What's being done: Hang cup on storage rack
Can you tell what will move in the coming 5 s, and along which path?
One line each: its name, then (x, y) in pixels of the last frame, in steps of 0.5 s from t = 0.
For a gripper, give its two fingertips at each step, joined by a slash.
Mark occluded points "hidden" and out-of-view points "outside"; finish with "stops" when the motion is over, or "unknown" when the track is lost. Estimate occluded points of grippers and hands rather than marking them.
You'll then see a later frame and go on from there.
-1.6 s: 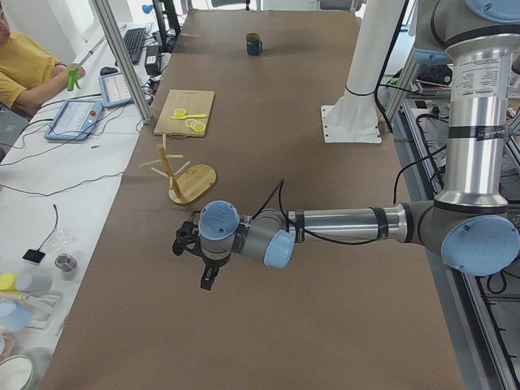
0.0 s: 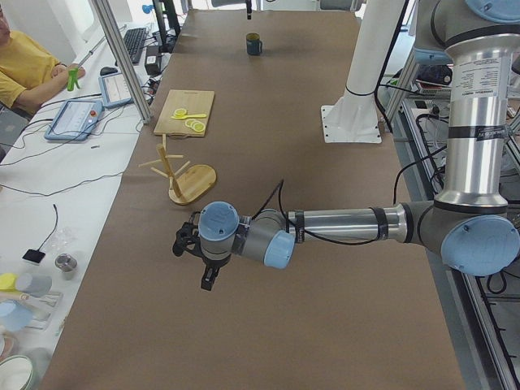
dark blue mug with yellow interior: (253, 45) (253, 45) (253, 45) (253, 45) (253, 45) (252, 48) (250, 64) (248, 79) (248, 95) (251, 110) (252, 112)
robot's left gripper: (210, 282)/(221, 255) (212, 287)/(222, 259) (212, 286)/(217, 257) (209, 283)/(214, 254) (207, 282)/(213, 253) (207, 281)/(212, 252) (206, 280)/(211, 251) (205, 279)/(211, 251) (204, 278)/(210, 249) (201, 275)/(208, 247) (197, 269)/(205, 241)
robot's right gripper: (249, 19)/(248, 12) (251, 24)/(250, 17) (250, 29)/(250, 22) (249, 35)/(248, 28) (250, 38)/(250, 32) (250, 38)/(250, 37) (246, 42)/(246, 42) (241, 67)/(241, 66) (245, 90)/(245, 89) (246, 102)/(246, 102) (251, 106)/(250, 106)

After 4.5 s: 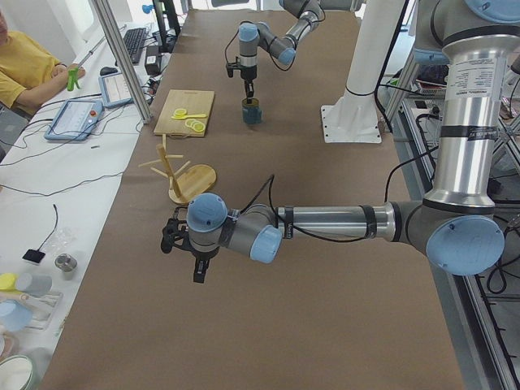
robot's left gripper: (201, 275)/(207, 246) (197, 269)/(205, 241) (198, 245)/(210, 220) (206, 203)/(221, 182) (218, 170)/(234, 153) (232, 145)/(247, 130) (250, 134)/(264, 121) (259, 131)/(272, 121) stops
robot's right gripper: (247, 103)/(246, 103) (251, 106)/(251, 106) (251, 107)/(250, 104) (245, 100)/(243, 92) (235, 79)/(235, 72) (232, 70)/(232, 63) (228, 57)/(230, 50) (228, 26)/(229, 18) (229, 11)/(229, 3) (231, 6)/outside (234, 5)/outside

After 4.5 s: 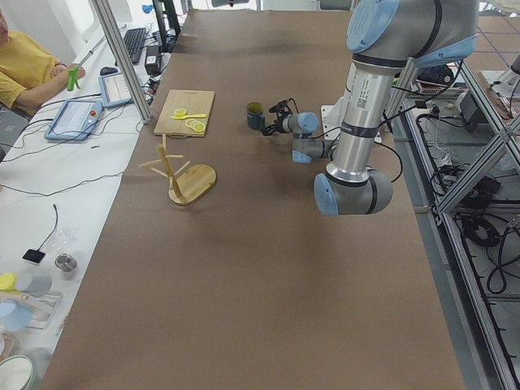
dark blue mug with yellow interior: (255, 115) (255, 115) (255, 115) (255, 115) (233, 110) (207, 104) (189, 106) (175, 112) (163, 118) (163, 127) (163, 136)
robot's left gripper: (262, 130)/(274, 123) (260, 129)/(271, 123) (257, 129)/(267, 123) (260, 126)/(263, 125) (254, 116)/(256, 113) (229, 108)/(231, 104) (202, 108)/(201, 103) (186, 109)/(183, 105) (178, 110)/(175, 107) (175, 118)/(171, 116) (174, 126)/(170, 125)

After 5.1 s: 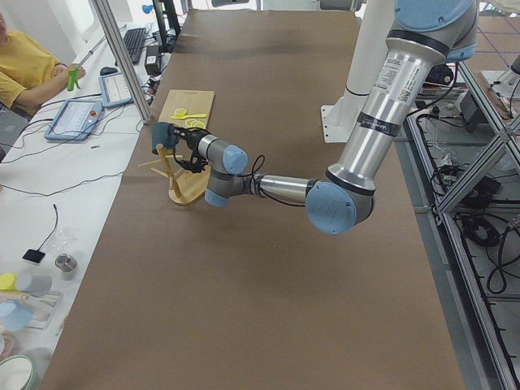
robot's left gripper: (175, 128)/(171, 126) (176, 130)/(172, 129) (184, 131)/(168, 124) (192, 142)/(176, 130) (199, 181)/(192, 158) (181, 229)/(184, 201) (176, 260)/(187, 235) (206, 260)/(214, 234) (226, 270)/(233, 244) stops
robot's right gripper: (233, 1)/outside (233, 0)/outside (234, 0)/outside (234, 1)/outside (234, 0)/outside (234, 0)/outside (234, 1)/outside (236, 2)/outside (240, 4)/outside (247, 7)/outside (250, 5)/outside

